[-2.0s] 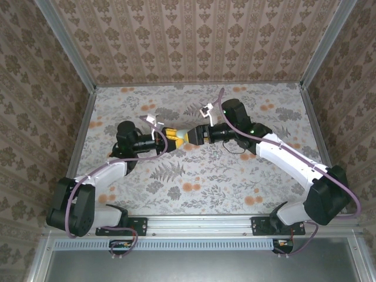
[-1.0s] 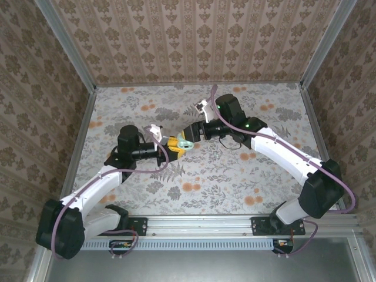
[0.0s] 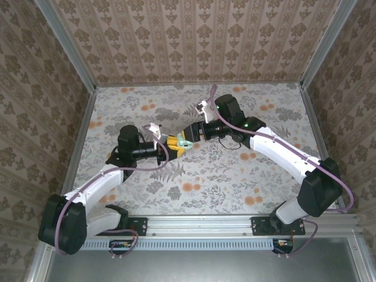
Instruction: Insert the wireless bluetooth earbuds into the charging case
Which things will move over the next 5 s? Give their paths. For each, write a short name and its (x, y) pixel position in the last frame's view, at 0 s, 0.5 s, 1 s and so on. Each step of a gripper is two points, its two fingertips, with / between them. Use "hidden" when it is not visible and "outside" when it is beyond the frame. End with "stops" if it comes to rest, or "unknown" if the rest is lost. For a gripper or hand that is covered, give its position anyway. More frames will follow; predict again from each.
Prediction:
mint green charging case: (184, 141) (182, 136) (177, 133) (171, 128) (169, 128) (169, 129) (168, 129) (169, 130) (172, 131) stops
robot's left gripper: (182, 144)/(183, 148) (180, 139)/(181, 143) (176, 136)/(177, 140) (168, 131)/(170, 135) (167, 132)/(168, 136) (166, 133)/(168, 136) (166, 133)/(167, 136) (165, 134)/(167, 137) (168, 134)/(169, 138) (172, 135)/(173, 139) (172, 135)/(174, 140)
robot's right gripper: (183, 135)/(192, 132) (184, 135)/(194, 133) (191, 125)/(202, 127) (197, 135)/(207, 138) (183, 137)/(190, 138) (183, 141)/(190, 141) (184, 142)/(189, 142) (186, 143)/(189, 143) (202, 141)/(204, 141) (200, 131)/(202, 131) (179, 131)/(181, 131)

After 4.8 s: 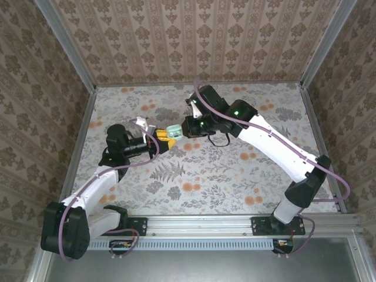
robot's right gripper: (185, 131)/(187, 131) (174, 131)/(176, 131) (172, 133)/(175, 132) (171, 134)/(174, 133) (170, 134)/(175, 133) (168, 135)/(176, 133) (168, 133)/(177, 131) (170, 132)/(179, 130) (187, 122)/(196, 122) (211, 136)/(219, 136) (212, 150)/(218, 149)

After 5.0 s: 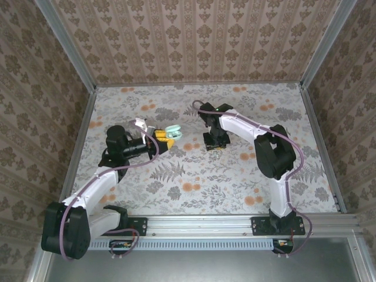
mint green earbud: (215, 155) (215, 155) hidden hidden hidden hidden (175, 135) (174, 135) (173, 135) (171, 136) (170, 137)
robot's right gripper: (212, 150)/(218, 149) (213, 153)/(218, 152) (212, 155)/(216, 153) (214, 156)/(216, 155) (214, 143)/(215, 143) (191, 128)/(192, 128) (180, 132)/(180, 132) (177, 131)/(177, 131) (177, 132)/(177, 132) (176, 134)/(179, 132) (176, 134)/(181, 131)

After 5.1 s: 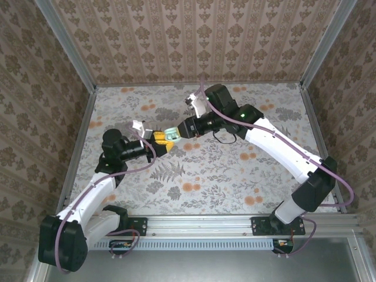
mint green charging case: (173, 135) (176, 136) (179, 138) (182, 139) (183, 138) (185, 137) (189, 135) (196, 132) (200, 131) stops
robot's left gripper: (171, 137)/(172, 142) (173, 139)/(174, 144) (176, 140)/(177, 145) (179, 139)/(180, 144) (183, 137)/(184, 141) (181, 135)/(185, 144) (171, 133)/(181, 150) (166, 133)/(180, 148) (166, 134)/(179, 149) (148, 122)/(166, 132) (115, 135)/(136, 137)
robot's right gripper: (178, 131)/(184, 129) (180, 123)/(188, 121) (181, 129)/(189, 128) (185, 134)/(194, 135) (181, 132)/(187, 136) (184, 131)/(186, 134) (205, 124)/(208, 127) (199, 129)/(203, 130) (199, 125)/(206, 127) (212, 105)/(224, 106) (253, 129)/(275, 133)

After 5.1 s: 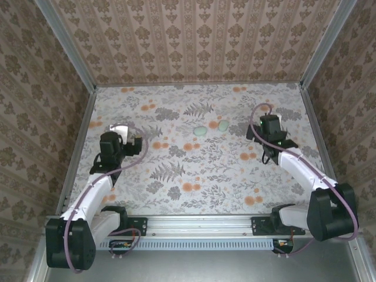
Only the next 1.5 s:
robot's left gripper: (114, 135)/(136, 137) (107, 145)/(128, 144) (112, 137)/(132, 136) (112, 133)/(132, 132)

